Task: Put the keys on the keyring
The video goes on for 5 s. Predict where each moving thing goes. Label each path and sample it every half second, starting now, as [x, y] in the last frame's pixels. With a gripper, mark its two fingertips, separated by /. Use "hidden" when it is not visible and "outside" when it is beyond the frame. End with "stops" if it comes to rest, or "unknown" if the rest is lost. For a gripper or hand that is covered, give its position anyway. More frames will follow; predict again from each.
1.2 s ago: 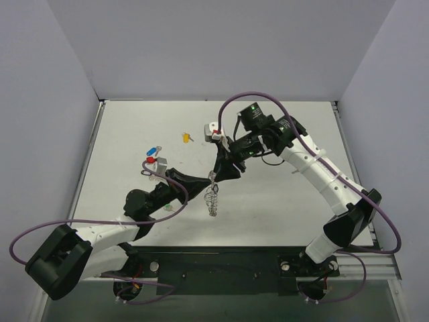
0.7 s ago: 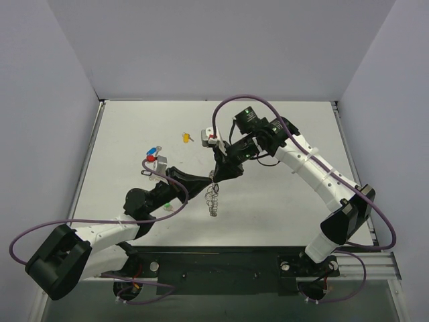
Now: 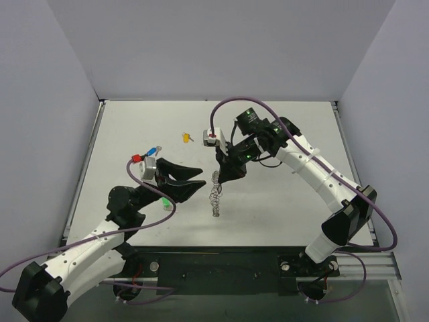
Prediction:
large metal keyring with wire loops: [216, 194] [221, 197] [224, 199] [224, 199] [223, 196] [216, 183] [213, 175] [215, 173] [213, 169] [215, 174] [214, 182]
robot's left gripper: [202, 170]/[205, 181] [216, 176]/[219, 189] [224, 182]/[226, 192] [225, 183]/[225, 186] [225, 184]/[225, 184] [211, 172]/[211, 172] [207, 159]/[207, 159] [211, 158]/[211, 158] [210, 155]/[210, 155] [211, 157]/[211, 157] [213, 164]/[213, 164]
robot's right gripper: [218, 182]/[218, 180] [226, 187]/[226, 186] [227, 187]/[226, 185] [227, 187]/[226, 186] [227, 188]/[226, 185] [224, 179]/[224, 171] [217, 163]/[219, 156] [214, 157]/[216, 153] [211, 156]/[212, 155] [213, 157]/[214, 156] [218, 165]/[219, 164]

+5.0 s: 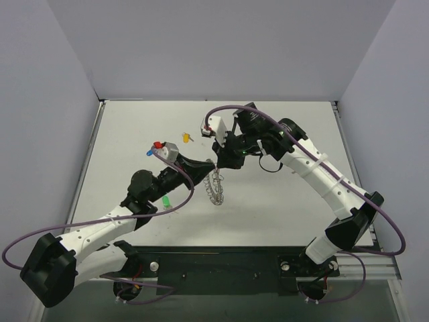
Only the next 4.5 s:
large metal keyring with wire loops: [214, 182] [213, 178] [208, 184] [207, 190] [212, 192] [221, 175] [247, 153] [261, 148] [259, 152] [256, 156]
robot's left gripper: [213, 164]/[214, 164] [207, 164]/[207, 164] [202, 161]/[202, 161] [206, 171]/[206, 171] [210, 182]/[210, 182] [220, 161]/[220, 161] [247, 135]/[247, 135] [253, 138]/[253, 138] [232, 162]/[242, 159] [183, 129]/[200, 132]
robot's right gripper: [219, 166]/[219, 164] [223, 162]/[226, 156] [219, 168]/[220, 160] [224, 164]/[226, 156] [234, 172]/[235, 162] [251, 169]/[255, 160] [281, 160]/[290, 154] [286, 171]/[296, 167] [284, 180]/[294, 176] [297, 172]/[317, 169]

